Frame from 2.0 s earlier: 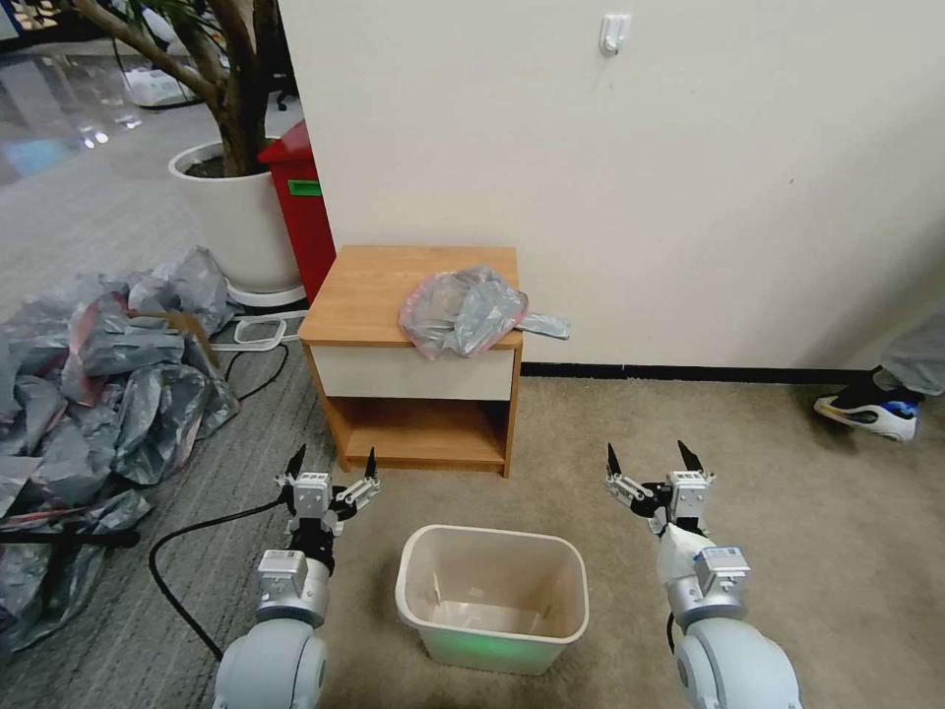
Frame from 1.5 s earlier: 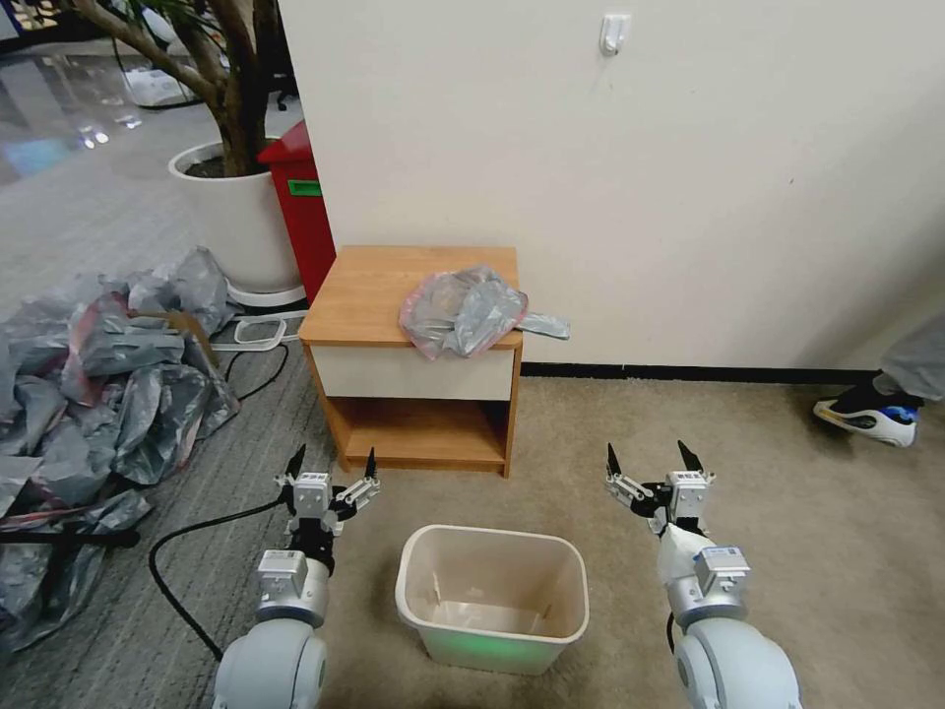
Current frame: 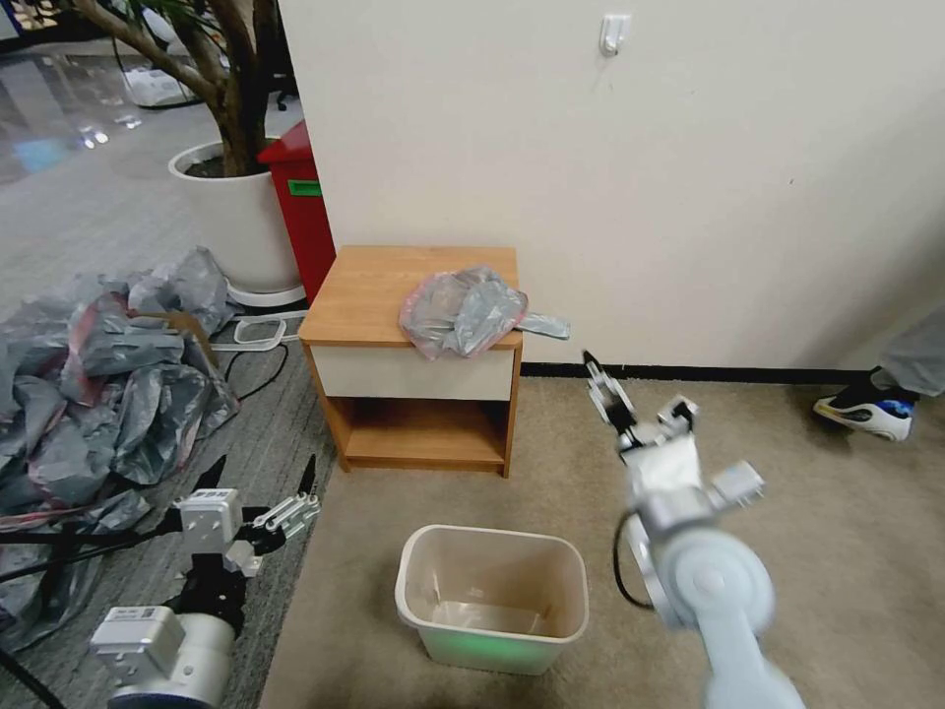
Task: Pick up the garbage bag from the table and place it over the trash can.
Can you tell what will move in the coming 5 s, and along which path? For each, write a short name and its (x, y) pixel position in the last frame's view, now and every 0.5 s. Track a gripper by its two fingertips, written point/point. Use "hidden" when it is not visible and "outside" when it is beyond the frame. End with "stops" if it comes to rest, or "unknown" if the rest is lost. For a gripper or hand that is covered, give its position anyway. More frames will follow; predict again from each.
gray garbage bag: (470, 312) (470, 312) (469, 312) (469, 317) (460, 364) (436, 461) (412, 558) (419, 562) (425, 566) stops
robot's left gripper: (229, 458)/(316, 456) (230, 455)/(317, 455) (240, 454)/(326, 455) (238, 453)/(325, 454) (238, 443)/(326, 444) (236, 434)/(324, 436) (243, 431)/(329, 434) (244, 425)/(328, 430) (257, 429)/(340, 436) (274, 437)/(355, 446) (310, 487)/(381, 499)
robot's right gripper: (598, 386)/(579, 346) (553, 363)/(544, 320) (542, 339)/(537, 313) (544, 319)/(543, 316) (533, 344)/(533, 344) (466, 464)/(466, 464) (489, 520)/(489, 520) (509, 542)/(501, 537) (550, 559)/(515, 536) (573, 559)/(524, 527) (616, 532)/(569, 496)

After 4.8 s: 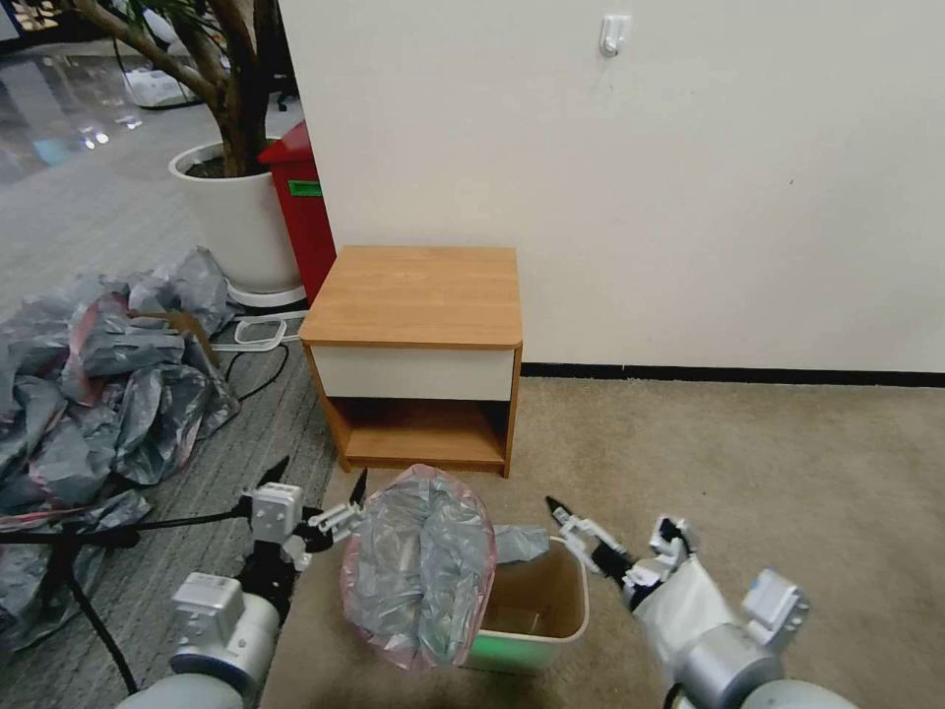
gray garbage bag: (425, 566) (425, 566) (432, 566) (441, 569) (453, 574) (463, 578) (466, 575) (454, 552) (444, 527) (440, 516) (442, 515)
beige trash can: (492, 597) (492, 597) (492, 597) (492, 597) (494, 597) (495, 597) (497, 592) (491, 561) (481, 533) (480, 521) (483, 518)
robot's left gripper: (292, 461)/(368, 472) (325, 499)/(392, 509) (350, 515)/(401, 525) (367, 516)/(417, 527) (386, 520)/(434, 534) (400, 537)/(442, 553) (409, 544)/(432, 550) (412, 501)/(417, 502) (405, 471)/(411, 473) (402, 459)/(408, 460) (404, 461)/(410, 462)
robot's right gripper: (598, 535)/(551, 501) (627, 537)/(580, 499) (623, 542)/(578, 502) (617, 545)/(572, 504) (614, 546)/(569, 506) (618, 544)/(573, 504) (625, 542)/(580, 503) (560, 521)/(506, 517) (522, 499)/(469, 489) (516, 488)/(463, 479) (500, 479)/(463, 478)

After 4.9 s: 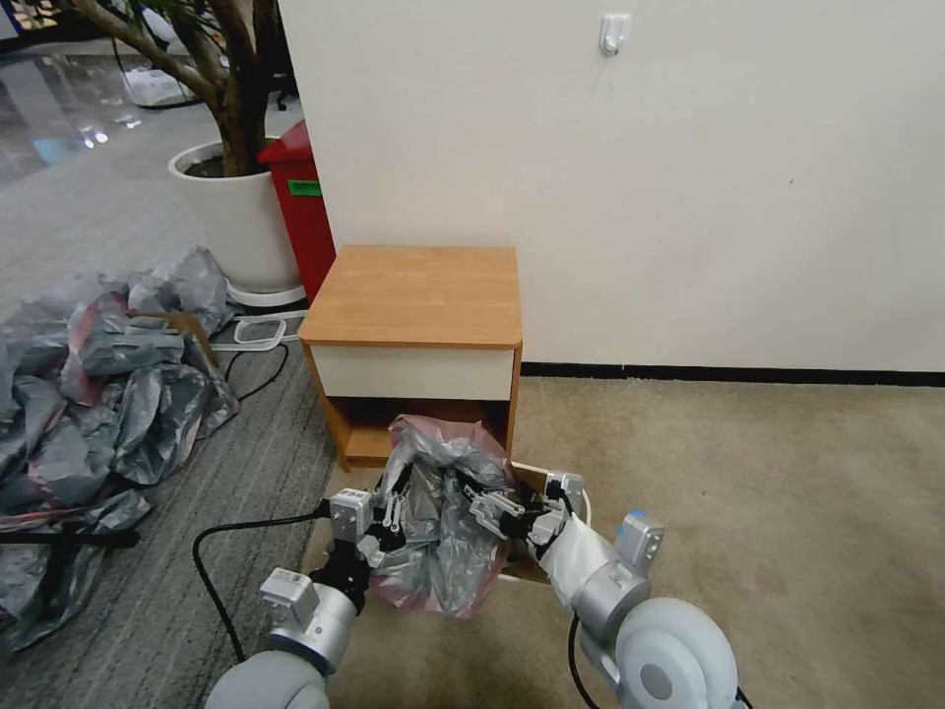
gray garbage bag: (443, 516) (439, 514) (453, 505) (468, 495) (478, 497) (481, 501) (463, 497) (442, 473) (446, 464) (449, 456) (451, 451)
beige trash can: (484, 518) (478, 518) (486, 526) (492, 532) (492, 527) (487, 520) (467, 505) (444, 473) (447, 468) (450, 462) (453, 458)
robot's left gripper: (405, 461)/(411, 462) (400, 464)/(406, 464) (399, 469)/(404, 469) (408, 471)/(414, 472) (409, 464)/(414, 465) (404, 460)/(409, 460) (390, 465)/(395, 465) (363, 443)/(368, 442) (362, 430)/(367, 430) (369, 424)/(375, 424) (372, 429)/(377, 428)
robot's right gripper: (503, 479)/(461, 477) (492, 484)/(478, 484) (497, 464)/(496, 464) (531, 411)/(530, 411) (580, 437)/(579, 437) (583, 447)/(583, 447) (579, 454)/(561, 448) (514, 486)/(463, 486) (512, 492)/(453, 493) (504, 489)/(447, 487) (478, 475)/(448, 470)

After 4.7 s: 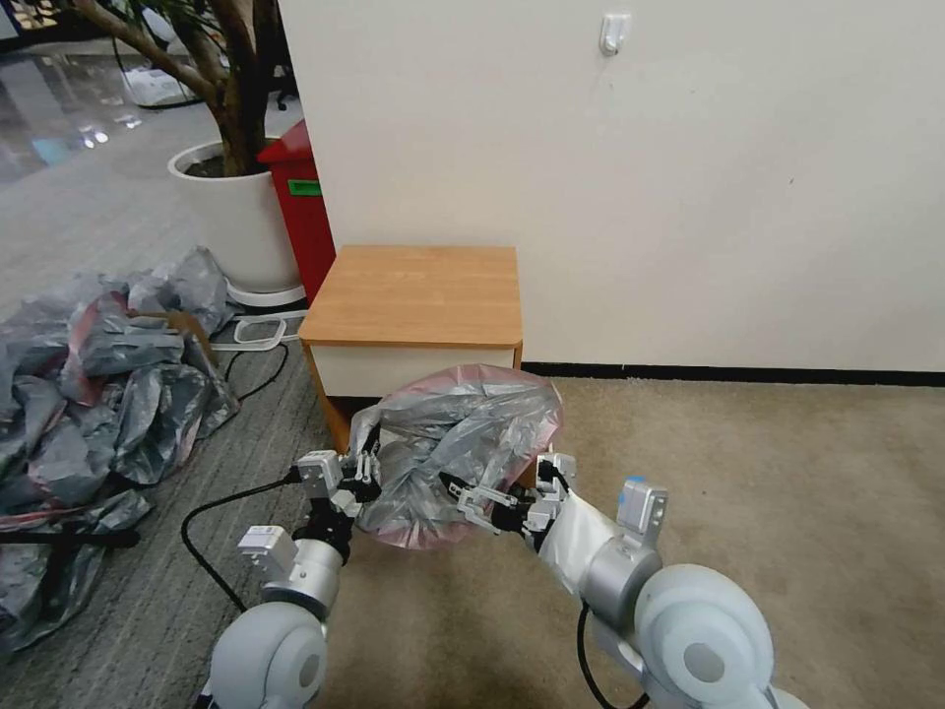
gray garbage bag: (453, 453) (449, 449) (447, 448) (444, 439) (442, 434) (443, 440) (443, 439) (446, 436) (453, 443) (462, 446) (469, 448)
robot's left gripper: (373, 424)/(378, 424) (373, 431)/(378, 430) (374, 434)/(378, 432) (363, 431)/(368, 429) (360, 429)/(365, 427) (360, 436)/(365, 434) (362, 432)/(367, 430) (365, 429)/(370, 427) (373, 437)/(378, 435) (380, 445)/(384, 443) (384, 444)/(388, 443)
robot's right gripper: (494, 481)/(443, 477) (474, 471)/(454, 468) (471, 466)/(471, 466) (506, 477)/(506, 477) (539, 473)/(522, 469) (585, 392)/(540, 381) (560, 408)/(510, 384) (556, 406)/(521, 388) (540, 393)/(533, 390) (551, 385)/(551, 385) (560, 413)/(560, 413)

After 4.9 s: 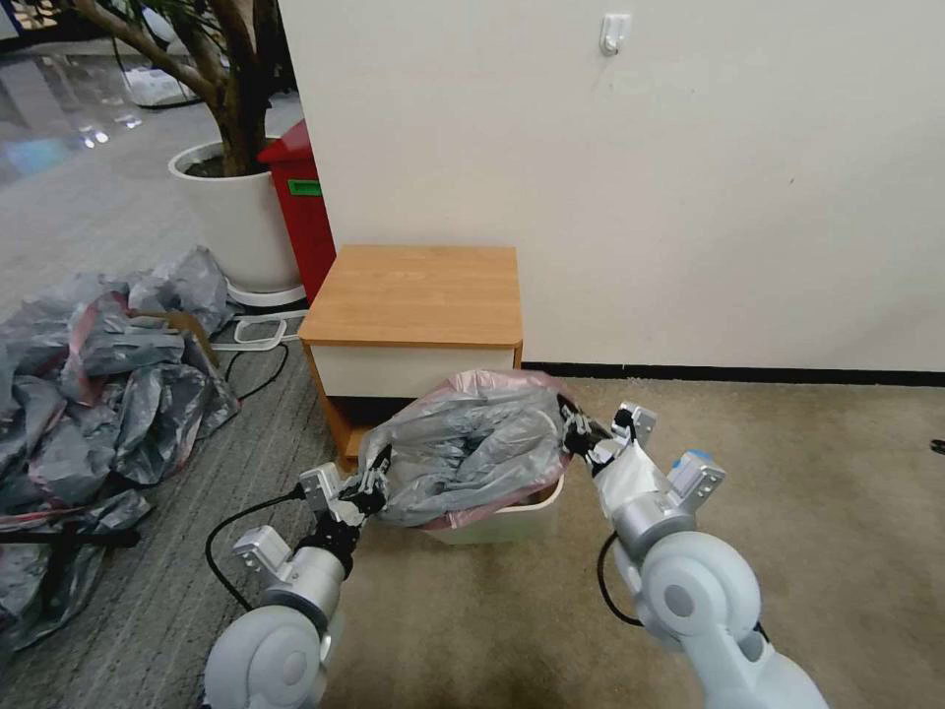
gray garbage bag: (470, 448) (466, 451) (463, 455) (459, 455) (455, 453) (455, 462) (462, 486) (467, 489) (478, 489) (489, 486) (496, 485)
beige trash can: (467, 470) (465, 467) (463, 464) (459, 460) (454, 457) (454, 464) (462, 487) (467, 490) (478, 490) (489, 487) (496, 486)
robot's left gripper: (385, 447)/(389, 445) (383, 439)/(387, 436) (382, 436)/(385, 434) (388, 435)/(391, 432) (377, 434)/(381, 431) (373, 446)/(376, 444) (387, 443)/(392, 442) (395, 431)/(400, 432) (403, 432)/(408, 432) (412, 429)/(417, 430) (423, 432)/(428, 433)
robot's right gripper: (561, 401)/(560, 401) (557, 440)/(557, 440) (557, 438)/(557, 438) (553, 448)/(553, 448) (571, 447)/(556, 442) (636, 426)/(595, 414) (524, 377)/(477, 413) (443, 455)/(435, 470) (449, 467)/(449, 467) (451, 476)/(451, 476) (463, 477)/(463, 477)

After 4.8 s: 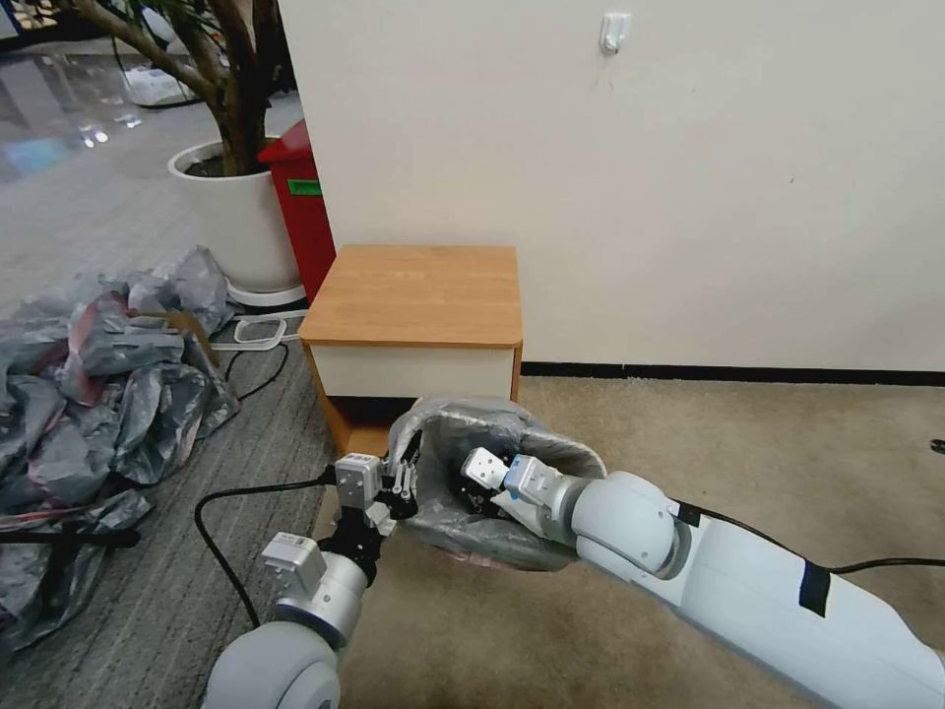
gray garbage bag: (493, 483) (501, 487) (509, 490) (505, 492) (494, 497) (482, 523) (501, 562) (514, 574) (522, 579) stops
beige trash can: (493, 484) (501, 488) (509, 492) (505, 493) (494, 500) (483, 531) (503, 572) (514, 583) (522, 586) stops
robot's left gripper: (415, 430)/(421, 431) (429, 434)/(435, 434) (440, 438)/(445, 439) (425, 446)/(430, 447) (416, 463)/(420, 462) (405, 500)/(410, 499) (425, 538)/(429, 537) (428, 548)/(442, 546) (400, 539)/(449, 535) (358, 489)/(427, 496) (279, 439)/(357, 446)
robot's right gripper: (456, 476)/(456, 476) (466, 480)/(466, 480) (472, 485)/(472, 486) (466, 486)/(466, 486) (469, 471)/(469, 471) (583, 383)/(569, 389) (669, 438)/(616, 440) (684, 449)/(614, 449) (678, 447)/(610, 447) (676, 457)/(608, 457) (703, 474)/(632, 468)

